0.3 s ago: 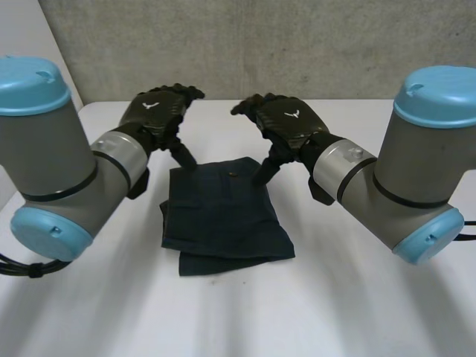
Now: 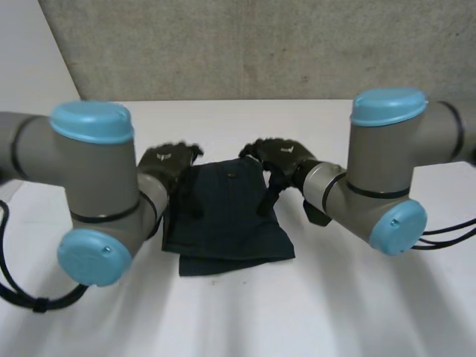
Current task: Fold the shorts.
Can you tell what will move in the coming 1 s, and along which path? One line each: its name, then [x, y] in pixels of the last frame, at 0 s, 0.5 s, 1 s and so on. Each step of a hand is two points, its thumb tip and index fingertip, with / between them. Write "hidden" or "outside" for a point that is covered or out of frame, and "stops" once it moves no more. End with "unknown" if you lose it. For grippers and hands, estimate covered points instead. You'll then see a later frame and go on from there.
dark folded shorts: [224, 219] [227, 229] [225, 226]
left robot hand: [199, 215]/[202, 153] [193, 255]/[204, 197] [127, 112]/[129, 13]
right robot hand: [261, 213]/[240, 155] [269, 239]/[254, 187] [335, 108]/[333, 19]

